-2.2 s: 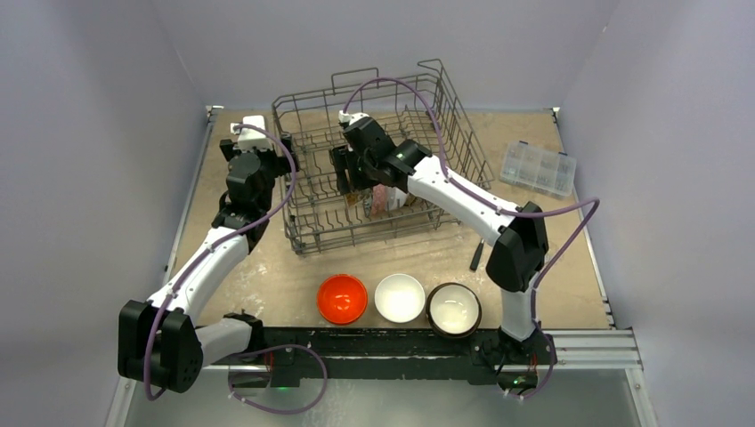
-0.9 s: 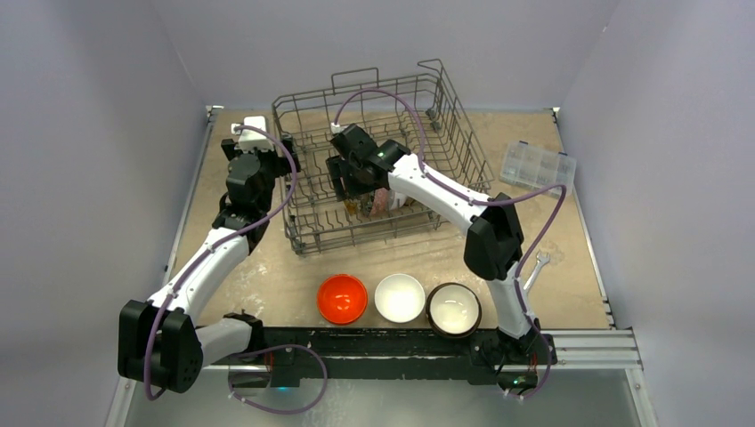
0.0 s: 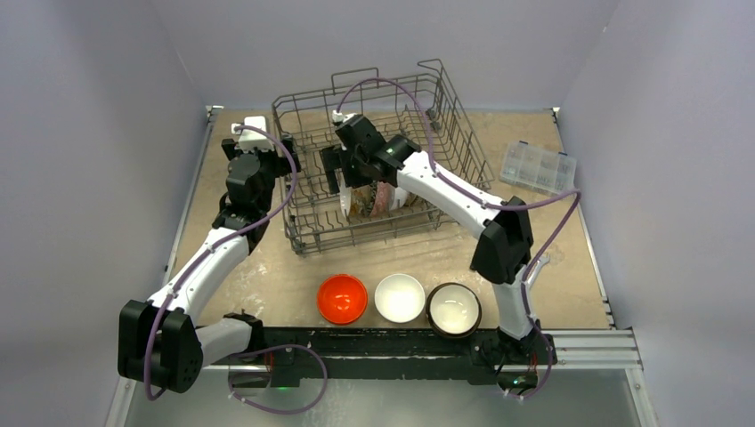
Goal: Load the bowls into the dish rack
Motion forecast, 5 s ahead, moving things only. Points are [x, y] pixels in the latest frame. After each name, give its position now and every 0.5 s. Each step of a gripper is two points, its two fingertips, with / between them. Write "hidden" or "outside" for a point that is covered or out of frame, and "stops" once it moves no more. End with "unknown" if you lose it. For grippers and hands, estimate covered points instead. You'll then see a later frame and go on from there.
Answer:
plain white bowl: [400, 297] [400, 297] [400, 297] [400, 297] [400, 297] [400, 297] [400, 297] [401, 293] [404, 282] [393, 225] [353, 177]
robot's left gripper: [252, 145]/[291, 142] [256, 145]/[295, 144] [273, 154]/[309, 150] [311, 177]/[338, 181] [367, 228]/[383, 253] [402, 286]/[399, 325] [400, 309]/[394, 328] [396, 318]/[395, 321] [409, 308]/[409, 311] [413, 257]/[414, 261] [371, 194]/[372, 197]
robot's right gripper: [331, 187]/[363, 177] [338, 176]/[368, 169] [389, 167]/[414, 165] [405, 168]/[429, 165] [412, 175]/[434, 174] [412, 176]/[434, 175] [412, 176]/[434, 175] [413, 177]/[434, 174] [414, 176]/[436, 174] [417, 171]/[439, 168] [405, 164]/[425, 162]

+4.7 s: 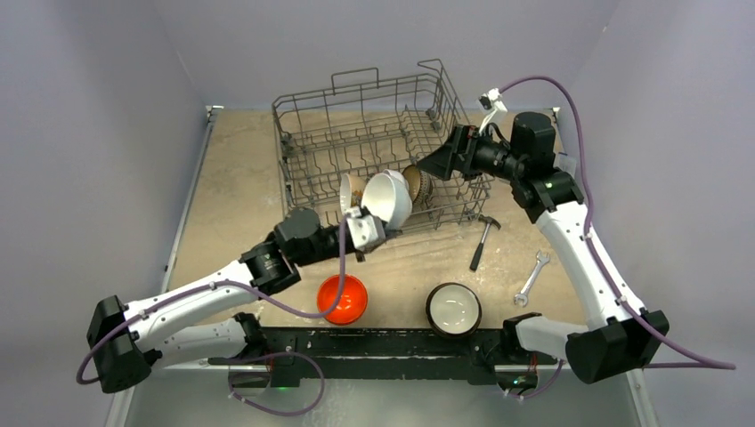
plain white bowl: [387, 199] [335, 165] [320, 171] [317, 173] [317, 173] [326, 173] [350, 171] [358, 169] [337, 175] [329, 182] [326, 188]
robot's left gripper: [402, 227]/[403, 231] [351, 184]/[353, 186] [339, 191]/[341, 194] [340, 193]/[342, 195] [339, 192]/[341, 195] [336, 185]/[347, 201] [317, 166]/[345, 194] [273, 154]/[310, 161] [226, 174]/[264, 162] [216, 177]/[254, 162] [216, 177]/[254, 162]
robot's right gripper: [419, 162]/[440, 160] [380, 174]/[400, 171] [331, 179]/[352, 175] [315, 179]/[336, 175] [317, 178]/[334, 176] [319, 179]/[336, 178] [347, 171]/[366, 172] [352, 168]/[374, 167] [324, 173]/[349, 168] [311, 186]/[337, 177] [309, 185]/[336, 177]

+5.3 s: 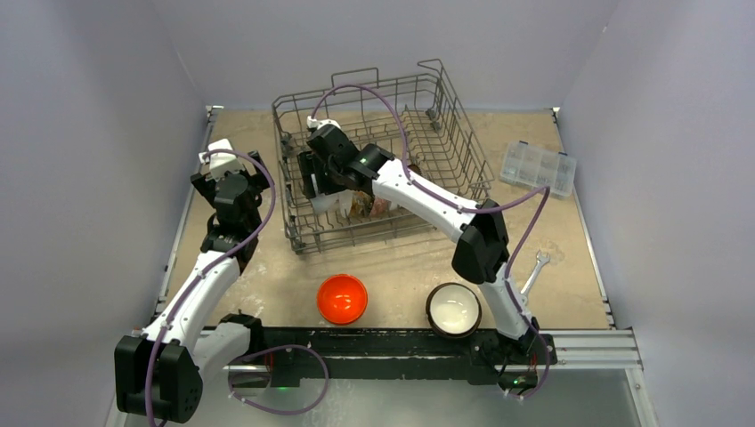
robot's left gripper: [216, 177]/[254, 162] [217, 178]/[254, 163] [217, 178]/[254, 163] [217, 178]/[254, 163] [217, 178]/[254, 163] [225, 173]/[263, 161] [230, 171]/[268, 161] [231, 171]/[268, 161] [233, 169]/[271, 160] [235, 167]/[272, 159] [260, 162]/[294, 162]
robot's right gripper: [308, 190]/[334, 183] [308, 190]/[334, 183] [309, 200]/[334, 193] [308, 200]/[336, 193] [313, 172]/[346, 166] [338, 170]/[369, 165] [348, 185]/[370, 179] [349, 189]/[372, 182] [350, 185]/[365, 180] [330, 186]/[341, 182] [328, 191]/[340, 187]

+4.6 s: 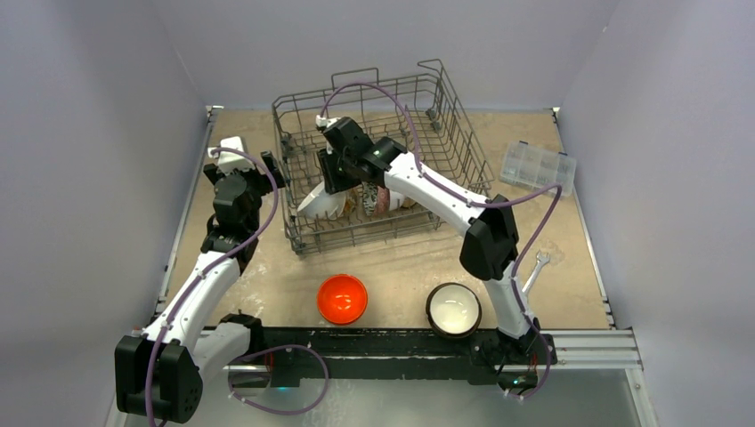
plain white bowl: [316, 199] [317, 199] [315, 199] [307, 197] [302, 186] [302, 164] [297, 159] [294, 157] [293, 159] stops
robot's left gripper: [237, 167]/[274, 159] [281, 153]/[308, 156] [319, 190]/[336, 197] [328, 197]/[330, 197] [322, 187]/[323, 188] [317, 164]/[319, 164] [312, 159]/[314, 159] [310, 158]/[311, 159] [309, 162]/[311, 163] stops
robot's right gripper: [327, 189]/[337, 186] [335, 185]/[349, 181] [364, 170]/[379, 167] [347, 183]/[367, 179] [338, 188]/[363, 182] [337, 189]/[363, 182] [334, 207]/[361, 199] [322, 195]/[346, 188] [324, 198]/[350, 189] [321, 209]/[341, 198] [331, 201]/[338, 197]

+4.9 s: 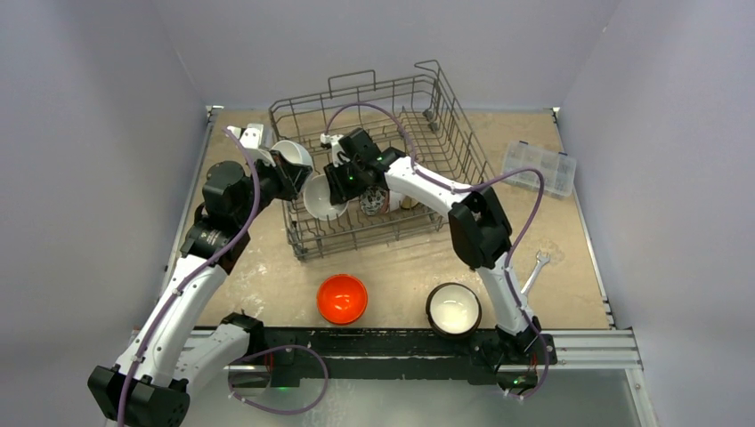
plain white bowl: [291, 163] [291, 165] [290, 165] [292, 169] [296, 180] stops
cream bowl with orange floral pattern: [326, 197] [334, 186] [351, 158] [393, 121] hidden hidden hidden hidden hidden [381, 147] [387, 152]
robot's left gripper: [308, 166]/[310, 166] [307, 167]/[309, 167] [307, 167]/[308, 167] [307, 170]/[309, 170] [311, 181]/[313, 181] stops
robot's right gripper: [331, 203]/[339, 199] [341, 186]/[350, 182] [363, 156]/[373, 152] [409, 119]/[419, 116] [413, 114]/[422, 110] [409, 118]/[417, 114] [405, 122]/[412, 117] [385, 140]/[409, 125] [379, 126]/[404, 114] [376, 144]/[401, 136] [379, 148]/[409, 142]

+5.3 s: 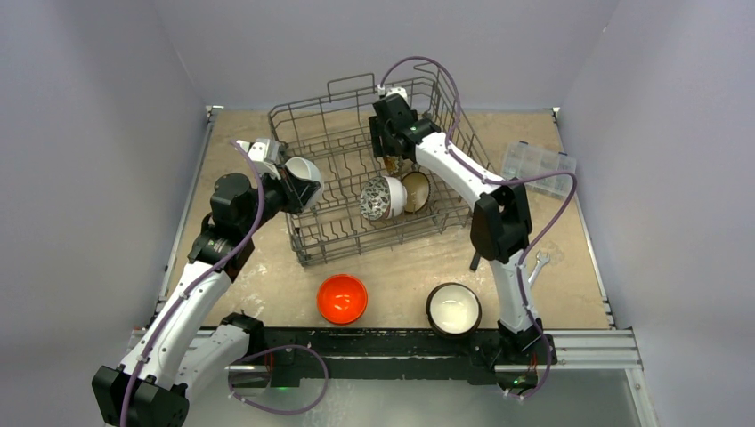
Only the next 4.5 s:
plain white bowl: [302, 180] [302, 182] [303, 183] [303, 184] [303, 184] [307, 180] [315, 173] [321, 168] [325, 166] [327, 164]
cream bowl with orange floral pattern: [390, 153] [394, 147] [397, 140] [399, 135] [393, 139] [392, 142] [394, 144] [395, 145] hidden hidden
robot's left gripper: [317, 182]/[318, 182] [317, 183]/[318, 183] [317, 184]/[318, 184] [317, 184]/[318, 184] [317, 184]/[318, 184] [317, 183]/[319, 184] [324, 173]/[325, 174] [333, 160]/[334, 160] [333, 154]/[333, 154] [330, 153]/[330, 153]
robot's right gripper: [384, 149]/[408, 144] [385, 149]/[410, 145] [393, 127]/[419, 122] [389, 128]/[413, 119] [383, 128]/[405, 118] [377, 139]/[403, 126] [374, 123]/[408, 111] [352, 174]/[377, 157] [320, 184]/[345, 166] [324, 178]/[355, 161]

